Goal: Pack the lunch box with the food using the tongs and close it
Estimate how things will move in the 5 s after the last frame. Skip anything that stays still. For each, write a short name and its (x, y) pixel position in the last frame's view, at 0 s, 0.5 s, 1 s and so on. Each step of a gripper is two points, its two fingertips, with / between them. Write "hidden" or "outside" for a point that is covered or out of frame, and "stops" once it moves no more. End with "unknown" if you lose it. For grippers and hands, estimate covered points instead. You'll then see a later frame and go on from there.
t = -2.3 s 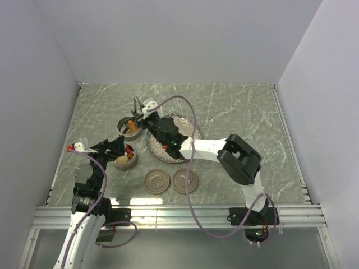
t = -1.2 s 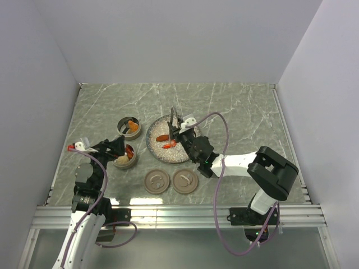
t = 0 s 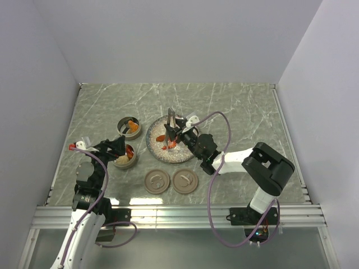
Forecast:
metal tongs: (170, 128) (169, 128) (169, 128) (170, 130) (168, 133) (165, 135) (162, 133) (164, 133) (160, 127) (143, 123) (119, 128)
red shrimp: (169, 145) (169, 145) (169, 145) (169, 145) (169, 145) (169, 145) (169, 145) (170, 148) (168, 144) (150, 144) (128, 152)
robot's right gripper: (164, 124)/(172, 119) (163, 126)/(170, 120) (165, 124)/(172, 119) (165, 126)/(172, 121) (163, 131)/(170, 125) (157, 134)/(163, 127) (156, 132)/(161, 124) (158, 131)/(159, 129) (155, 124)/(156, 122) (135, 119)/(137, 116) (113, 127)/(114, 125)

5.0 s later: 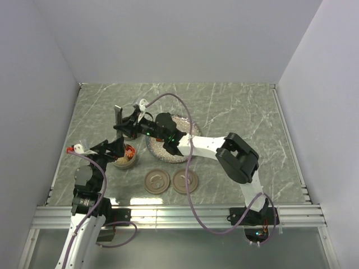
metal tongs: (119, 128) (117, 131) (119, 131) (123, 132) (151, 115) (163, 113) (163, 117) (160, 120) (158, 122) stops
robot's right gripper: (113, 127)/(115, 124) (111, 129)/(112, 127) (110, 131)/(114, 126) (116, 132)/(120, 125) (148, 108)/(153, 101) (158, 114)/(162, 108) (157, 117)/(160, 111) (156, 120)/(159, 114) (151, 125)/(155, 119) (151, 118)/(155, 113) (150, 119)/(153, 116)

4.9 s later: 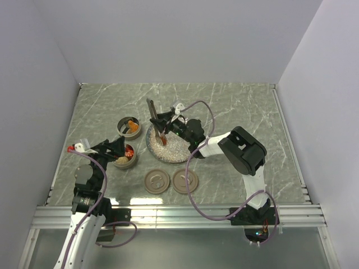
metal tongs: (155, 122) (155, 119) (143, 100) (123, 102) (118, 101) (119, 103) (140, 110) (176, 118) (210, 127) (218, 144) (218, 150)
reddish-brown sausage piece: (162, 140) (160, 138) (143, 122) (125, 124) (122, 123) (123, 126) (123, 129) stops
robot's right gripper: (150, 119)/(154, 115) (150, 116)/(153, 114) (137, 98)/(140, 95) (118, 100)/(120, 98) (114, 99)/(116, 97) (113, 100)/(117, 96) (127, 109)/(131, 104) (167, 111)/(171, 107) (208, 122)/(213, 121) (215, 141)/(221, 141) (213, 143)/(219, 143)

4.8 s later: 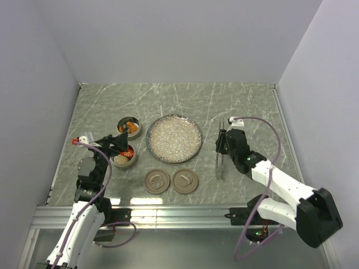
robot's left gripper: (111, 135)/(126, 132) (111, 135)/(126, 131) (111, 135)/(126, 132) (118, 135)/(132, 135) (144, 146)/(155, 155) (152, 161)/(166, 166) (151, 166)/(166, 169) (153, 175)/(167, 178) (150, 176)/(165, 178) (153, 174)/(163, 176) (153, 173)/(163, 174)
robot's right gripper: (216, 142)/(222, 142) (211, 143)/(217, 144) (209, 145)/(221, 146) (208, 140)/(224, 142) (207, 129)/(224, 130) (208, 131)/(224, 130) (208, 132)/(223, 130) stops

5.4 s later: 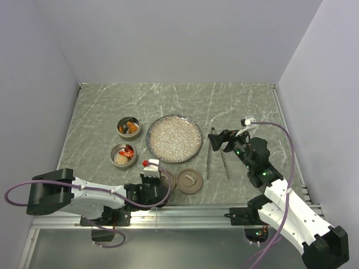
round brown lid: (190, 181) (191, 181) (191, 181) (191, 181) (191, 181) (191, 181) (181, 169) (147, 151) (123, 146) (123, 149) (123, 151)
robot's left gripper: (157, 174)/(160, 174) (158, 175)/(163, 176) (156, 175)/(166, 176) (152, 169)/(162, 170) (147, 168)/(164, 168) (141, 162)/(158, 161) (129, 152)/(147, 149) (119, 147)/(136, 144) (118, 146)/(135, 144) (122, 144)/(139, 144) (121, 144)/(139, 144)
robot's right gripper: (209, 134)/(224, 131) (209, 134)/(225, 131) (207, 136)/(222, 133) (188, 159)/(201, 153) (185, 177)/(196, 171) (188, 180)/(192, 178) (189, 168)/(189, 168) (141, 142)/(141, 142) (122, 147)/(122, 146) stops

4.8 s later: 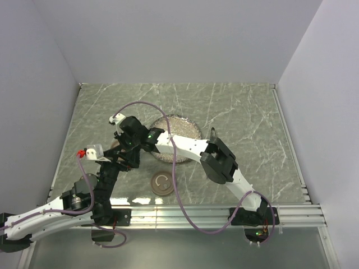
round brown lid: (163, 183) (163, 183) (163, 183) (163, 183) (163, 183) (163, 183) (163, 183) (161, 183) (160, 183) (166, 179) (170, 171)
robot's left gripper: (122, 144)/(139, 144) (122, 144)/(140, 144) (123, 144)/(140, 144) (123, 144)/(141, 144) (138, 145)/(154, 150) (147, 145)/(163, 150) (134, 146)/(153, 147) (134, 148)/(153, 148) stops
robot's right gripper: (121, 148)/(121, 148) (119, 151)/(119, 151) (119, 152)/(119, 152) (115, 159)/(120, 153) (126, 165)/(132, 157) (170, 164)/(177, 158) (171, 165)/(176, 162) (170, 176)/(175, 173) (169, 175)/(169, 175) (176, 168)/(176, 168) (182, 155)/(182, 155)

